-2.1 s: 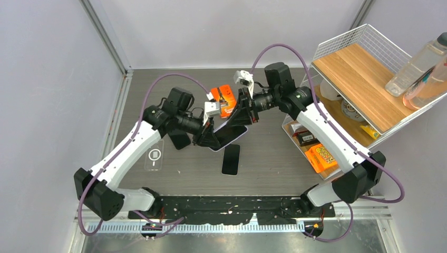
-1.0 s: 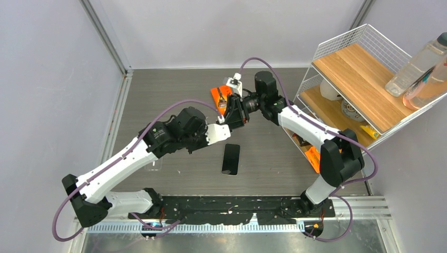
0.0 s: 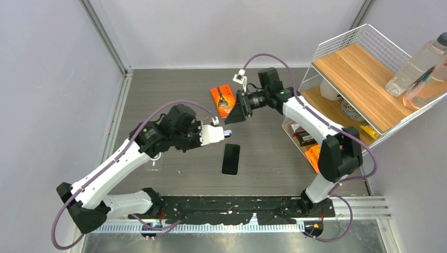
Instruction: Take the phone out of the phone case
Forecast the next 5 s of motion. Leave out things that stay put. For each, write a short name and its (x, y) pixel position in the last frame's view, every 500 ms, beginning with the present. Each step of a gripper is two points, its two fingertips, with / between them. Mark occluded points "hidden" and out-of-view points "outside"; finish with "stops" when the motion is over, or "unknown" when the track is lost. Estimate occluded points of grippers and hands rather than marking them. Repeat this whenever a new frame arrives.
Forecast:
lavender phone case: (213, 135) (210, 128) (216, 130) (217, 129) (218, 131) (220, 147) (223, 153) (224, 155) (221, 148) (218, 142) (218, 138)
black smartphone: hidden (210, 129) (216, 130) (217, 129) (218, 131) (220, 148) (223, 154) (224, 157) (221, 150) (219, 144) (218, 141)
robot's left gripper: (200, 138)/(201, 141) (200, 135)/(201, 138) (208, 138)/(208, 141) (209, 137)/(209, 139) (210, 138)/(210, 141) (212, 156)/(211, 159) (214, 161)/(213, 164) (215, 166)/(214, 169) (213, 167)/(211, 170) (209, 149)/(208, 152) (209, 146)/(209, 149)
robot's right gripper: (226, 122)/(227, 119) (243, 123)/(244, 107) (236, 133)/(235, 118) (232, 134)/(230, 123) (233, 134)/(232, 131) (237, 153)/(235, 150) (241, 161)/(239, 157) (243, 164)/(240, 161) (240, 156)/(239, 153) (243, 145)/(241, 129) (243, 147)/(239, 133)

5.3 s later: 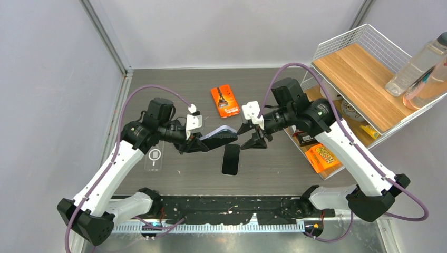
lavender phone case: (217, 136) (217, 135) (218, 133) (218, 133) (218, 139) (219, 141) (216, 142) (193, 147) (179, 157) (175, 160) (175, 160)
black smartphone: (218, 139) (218, 138) (219, 136) (220, 135) (220, 140) (220, 143) (222, 142) (221, 140) (224, 141) (239, 146) (251, 153)
robot's left gripper: (209, 146)/(209, 149) (209, 145)/(209, 147) (210, 144)/(210, 146) (213, 133)/(215, 144) (220, 118)/(224, 132) (222, 116)/(227, 127) (229, 128)/(230, 129) (196, 133)/(197, 133) (179, 146)/(179, 145) (173, 146)/(174, 145) (166, 147)/(178, 144)
robot's right gripper: (241, 147)/(237, 134) (239, 146)/(235, 133) (232, 143)/(229, 132) (228, 138)/(227, 135) (230, 143)/(230, 141) (231, 143)/(231, 141) (233, 144)/(232, 141) (233, 139)/(233, 137) (234, 141)/(234, 138) (244, 145)/(244, 143) (259, 152)/(259, 150)

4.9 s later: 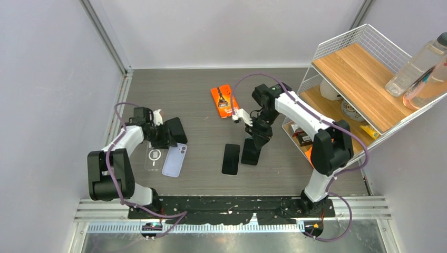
black smartphone: (251, 150) (249, 161) stops
phone in black case: (176, 131) (176, 131) (176, 131) (176, 131) (176, 131) (176, 131) (176, 131) (176, 132) (175, 133) (180, 131) (189, 128)
robot's left gripper: (168, 147)/(176, 144) (164, 144)/(178, 140) (161, 138)/(176, 135) (160, 137)/(175, 135) (145, 132)/(164, 130) (126, 138)/(148, 135) (126, 141)/(148, 139) (127, 142)/(149, 140) (128, 142)/(150, 140) (129, 142)/(150, 140) (133, 141)/(154, 140)
robot's right gripper: (257, 148)/(257, 147) (256, 157)/(256, 156) (254, 157)/(255, 154) (253, 153)/(256, 144) (220, 138)/(225, 122) (181, 124)/(193, 111) (170, 139)/(182, 127) (169, 138)/(182, 126) (174, 137)/(186, 124) (181, 135)/(193, 123) (188, 134)/(198, 123)

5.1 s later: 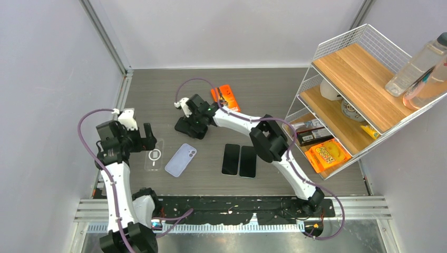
phone in black case: (191, 128) (211, 132) (212, 133) (211, 134) (210, 133) (212, 135) (212, 130) (208, 123) (208, 122) (208, 120) (209, 126)
robot's left gripper: (135, 141)/(155, 139) (152, 125)/(168, 124) (164, 122)/(179, 120) (164, 122)/(179, 120) (161, 122)/(177, 122) (157, 122)/(174, 121) (171, 122)/(183, 118) (191, 121)/(198, 116) (202, 122)/(203, 121) (203, 119)/(203, 118) (198, 119)/(199, 120)
robot's right gripper: (192, 134)/(201, 123) (212, 139)/(220, 126) (213, 140)/(220, 128) (212, 141)/(217, 128) (210, 143)/(214, 127) (212, 142)/(214, 129) (212, 134)/(216, 119) (209, 132)/(212, 116) (208, 133)/(212, 117) (209, 131)/(215, 113) (222, 124)/(227, 103)

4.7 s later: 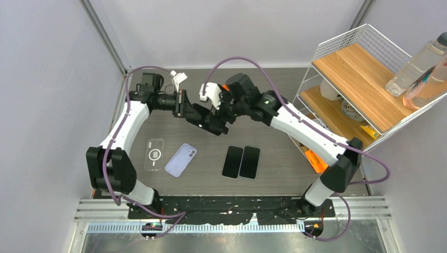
phone in black case: (207, 120) (210, 131) (216, 134) (217, 132) (218, 133) (219, 134) (225, 132) (223, 128) stops
robot's left gripper: (201, 116)/(201, 116) (201, 124)/(201, 126) (209, 128)/(210, 130) (210, 121)/(212, 128) (214, 119)/(214, 121) (215, 124)/(215, 125) (218, 122)/(218, 122) (219, 118)/(219, 118) (208, 113)/(210, 112) (199, 123)/(200, 137) (208, 135)/(206, 146)
robot's right gripper: (213, 127)/(219, 106) (222, 127)/(225, 107) (220, 143)/(218, 127) (221, 139)/(221, 137) (223, 139)/(223, 137) (226, 142)/(226, 139) (231, 137)/(232, 134) (231, 132)/(231, 129) (229, 129)/(229, 126) (231, 132)/(231, 129) (230, 135)/(230, 132)

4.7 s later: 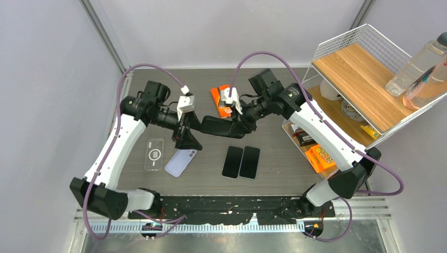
phone in black case: (223, 127) (223, 128) (223, 129) (221, 133) (220, 140) (221, 144) (221, 141) (219, 137) (220, 136) (219, 133) (216, 126)
robot's left gripper: (205, 131)/(203, 147) (210, 136)/(209, 143) (211, 137)/(211, 140) (209, 141)/(207, 145) (206, 148)/(204, 153) (206, 144)/(205, 147) (207, 140)/(206, 142) (195, 130)/(192, 153) (211, 121)/(215, 136) (221, 131)/(221, 133) (213, 119)/(213, 121)
robot's right gripper: (230, 134)/(230, 131) (230, 135)/(230, 132) (231, 135)/(230, 132) (229, 139)/(228, 136) (228, 148)/(227, 145) (229, 153)/(228, 151) (228, 156)/(227, 153) (228, 146)/(227, 143) (227, 143)/(227, 140) (229, 145)/(229, 140) (233, 133)/(235, 119)

